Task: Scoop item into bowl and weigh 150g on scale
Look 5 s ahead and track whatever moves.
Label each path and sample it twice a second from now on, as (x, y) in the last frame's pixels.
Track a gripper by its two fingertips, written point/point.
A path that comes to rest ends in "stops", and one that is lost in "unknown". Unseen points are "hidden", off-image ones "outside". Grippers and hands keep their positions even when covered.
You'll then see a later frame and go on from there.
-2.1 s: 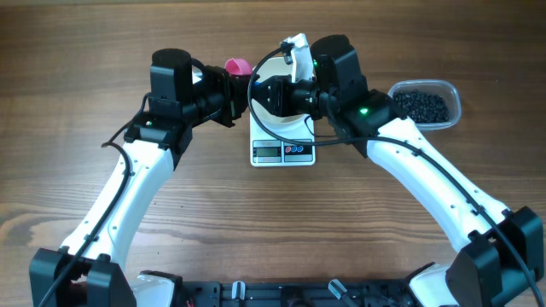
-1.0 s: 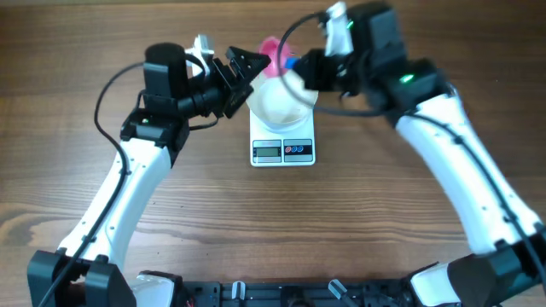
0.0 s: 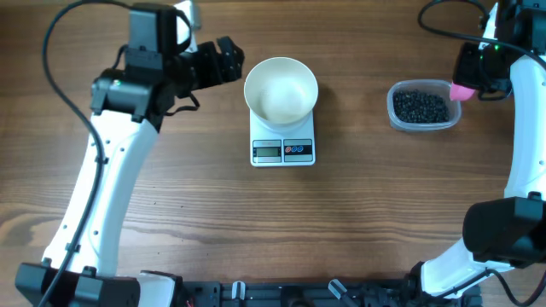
pink scoop with blue handle: (463, 87) (449, 94) (444, 96) (444, 98) (441, 101) (441, 101) (438, 101) (433, 101) stops
robot's left gripper: (204, 65)/(244, 57) (232, 75)/(273, 75) (230, 74)/(272, 74) (231, 72)/(273, 72) (230, 73)/(272, 73) (230, 74)/(272, 74) (230, 73)/(272, 74) (231, 73)/(272, 73) (231, 72)/(273, 72) (238, 74)/(279, 76) (237, 74)/(279, 76)
robot's right gripper: (469, 80)/(470, 80) (448, 97)/(449, 97) (445, 91)/(446, 91) (444, 88)/(445, 87) (427, 100)/(428, 100) (439, 101)/(440, 101) (445, 106)/(446, 106) (435, 104)/(436, 104) (435, 103)/(436, 103) (431, 97)/(437, 99) (425, 65)/(459, 74)

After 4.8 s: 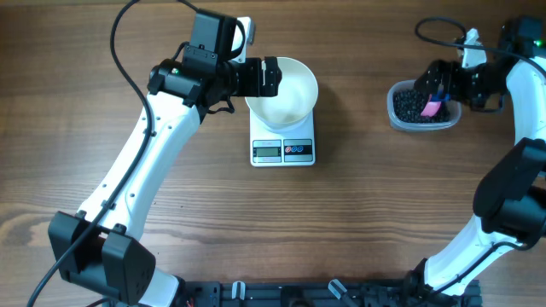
robot's left gripper: (237, 74)/(279, 76) (237, 77)/(279, 78) (253, 114)/(291, 128) (296, 158)/(323, 188) (291, 161)/(316, 191) (290, 156)/(313, 187) (288, 154)/(310, 185) (286, 154)/(307, 185) (286, 152)/(308, 183) stops
robot's right gripper: (416, 85)/(448, 94) (430, 62)/(465, 73) stops

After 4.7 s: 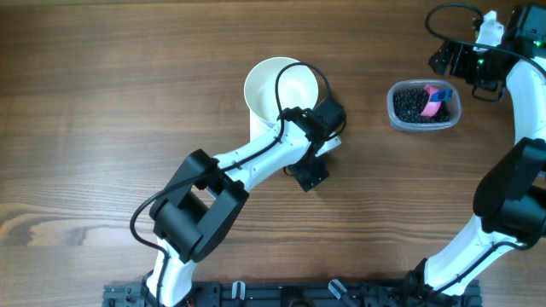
robot's left gripper: (285, 148)/(308, 179) (287, 152)/(310, 184) (260, 159)/(296, 181) (245, 157)/(281, 172) (227, 127)/(269, 135) (141, 123)/(182, 107) stops

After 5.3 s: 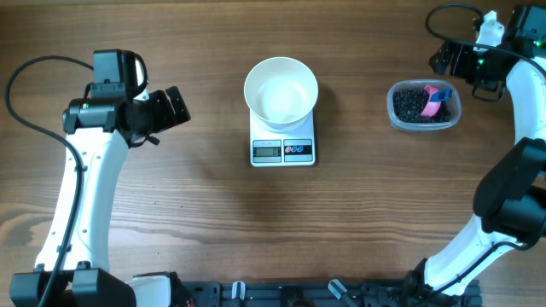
robot's left gripper: (140, 124)/(181, 107) (140, 124)/(181, 107) (139, 118)/(181, 102) (182, 107)/(223, 113) (224, 123)/(252, 151) (222, 112)/(245, 145) (234, 114)/(245, 153) stops
robot's right gripper: (431, 62)/(466, 73) (431, 62)/(466, 73) (431, 62)/(466, 73) (431, 62)/(466, 73) (431, 62)/(466, 73) (431, 62)/(466, 73) (431, 62)/(466, 73) (431, 62)/(466, 73) (431, 62)/(466, 73) (431, 62)/(466, 73) (430, 71)/(461, 85)

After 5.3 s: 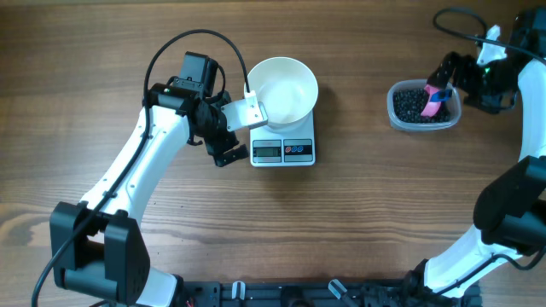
robot's right gripper: (428, 83)/(463, 101) (432, 96)/(439, 100) (439, 82)/(448, 86) (428, 82)/(452, 88) (435, 82)/(445, 83) (429, 82)/(454, 86) (430, 88)/(443, 91) (433, 91)/(438, 92) (435, 94)/(436, 95) (432, 96)/(433, 96) (429, 93)/(429, 93)

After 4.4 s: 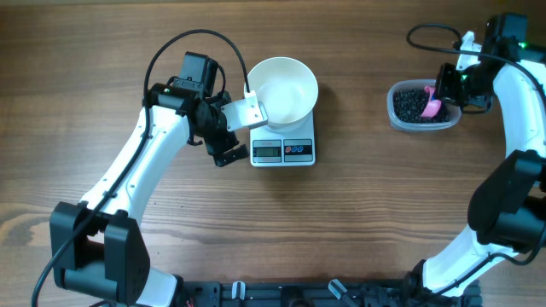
pink scoop with blue handle: (433, 101) (430, 101) (426, 101) (427, 101) (430, 101) (435, 102) (445, 100) (448, 93) (428, 83) (395, 72) (315, 77)
robot's right gripper: (435, 95)/(436, 95) (429, 93)/(429, 93) (424, 95)/(424, 95) (427, 94)/(428, 94) (435, 95)/(435, 95) (447, 100)/(447, 100) (472, 100)/(473, 102) (471, 93)/(471, 95) (471, 85)/(471, 85) (423, 74)/(423, 75) (334, 72)/(334, 72)

